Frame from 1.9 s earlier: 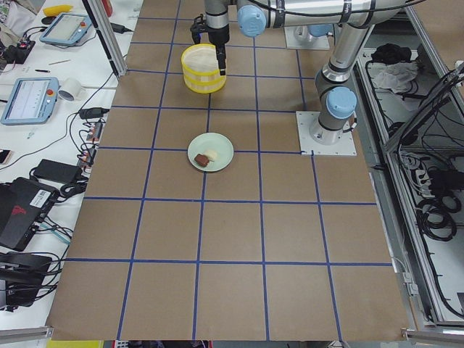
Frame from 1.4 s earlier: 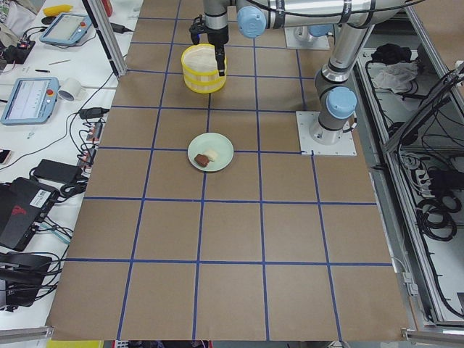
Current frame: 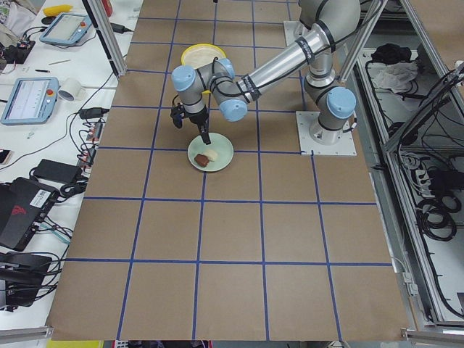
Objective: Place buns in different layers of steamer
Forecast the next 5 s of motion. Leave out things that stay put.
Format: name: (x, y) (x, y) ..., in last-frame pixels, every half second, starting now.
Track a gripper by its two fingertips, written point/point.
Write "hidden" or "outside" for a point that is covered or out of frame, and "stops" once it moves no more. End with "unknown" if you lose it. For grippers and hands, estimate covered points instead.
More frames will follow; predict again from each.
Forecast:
white bun: (211, 154) (211, 154) (211, 154) (211, 154) (210, 145) (209, 136) (207, 120) (206, 94) (203, 79) (199, 67) (199, 69)
yellow steamer layer: (204, 63) (204, 63) (204, 63) (204, 63) (205, 61) (206, 58) (210, 46) (215, 19) (216, 9) (217, 3) (216, 4)
robot's left gripper: (209, 143)/(205, 128) (209, 150)/(205, 135) (209, 155)/(205, 140) (210, 157)/(208, 146) (211, 155)/(211, 154) (211, 146)/(210, 145) (207, 119)/(207, 118) (205, 92)/(205, 91) (204, 71)/(204, 70) (199, 65)/(198, 64) (198, 68)/(197, 67)
robot's right gripper: (216, 4)/outside (214, 4)/outside (208, 18)/(215, 9) (203, 46)/(209, 36) (206, 54)/(210, 45) (208, 52)/(209, 50) (212, 41)/(212, 40) (213, 15)/(213, 14) outside outside outside

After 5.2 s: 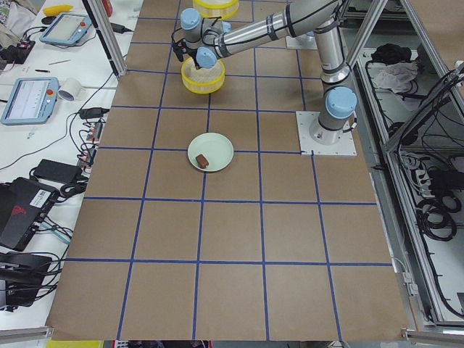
brown bun: (202, 160) (202, 160) (202, 160) (202, 160) (202, 160) (202, 160) (202, 160) (203, 160) (203, 160) (203, 152) (202, 143)
yellow steamer layer: (216, 4) (211, 10) (206, 15) (201, 27) (196, 48) (199, 54) (201, 60) stops
robot's left gripper: (198, 69)/(198, 68) (201, 68)/(195, 56) (198, 76)/(194, 63) (194, 95)/(193, 81) (199, 124)/(201, 108) (203, 143)/(207, 127) (199, 156)/(205, 141) (198, 162)/(205, 147) (200, 164)/(206, 150) (203, 161)/(204, 159) (201, 154)/(202, 153)
robot's right gripper: outside outside outside (206, 17)/(206, 16) (203, 41)/(204, 40) (206, 48)/(206, 47) (206, 49)/(207, 48) stops

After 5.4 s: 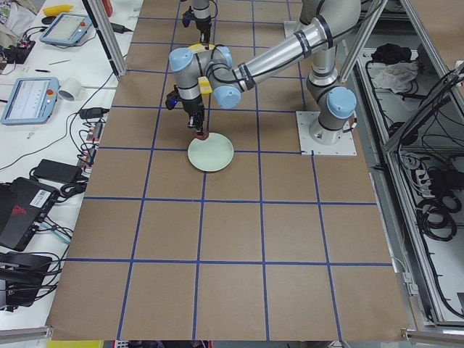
brown bun: (202, 135) (201, 113) (207, 94) (208, 91) (210, 88) (211, 85) (211, 83) (211, 81) (209, 75) (204, 62) (202, 57)
robot's left gripper: (201, 136)/(202, 134) (202, 113)/(202, 112) (207, 94)/(207, 93) (210, 89)/(210, 88) (211, 87)/(211, 86) (211, 86)/(211, 85) (211, 85)/(211, 84) (211, 84)/(212, 83) (211, 77)/(211, 76) (205, 62)/(205, 61) (196, 56)/(196, 55)
robot's right gripper: (208, 51)/(208, 50) (207, 50)/(208, 49) (207, 48)/(207, 47) (207, 49)/(208, 48) (207, 50)/(208, 49) (207, 50)/(208, 49) (207, 51)/(208, 50) (207, 52)/(208, 48) (203, 45)/(207, 38) (211, 10)/(214, 1) outside

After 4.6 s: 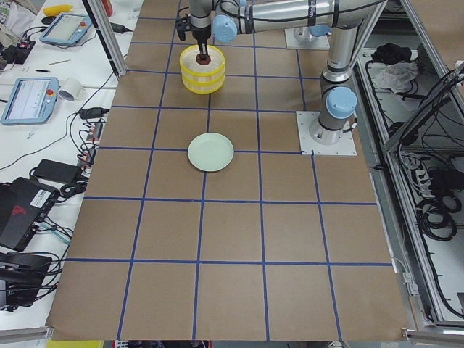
robot's left gripper: (204, 61)/(203, 59) (195, 56)/(195, 55) (199, 56)/(199, 55) (202, 58)/(199, 48) (204, 58)/(200, 43) (209, 63)/(205, 49) (215, 67)/(211, 55) (218, 68)/(216, 55) stops
robot's right gripper: (212, 4)/outside outside outside outside outside outside outside stops

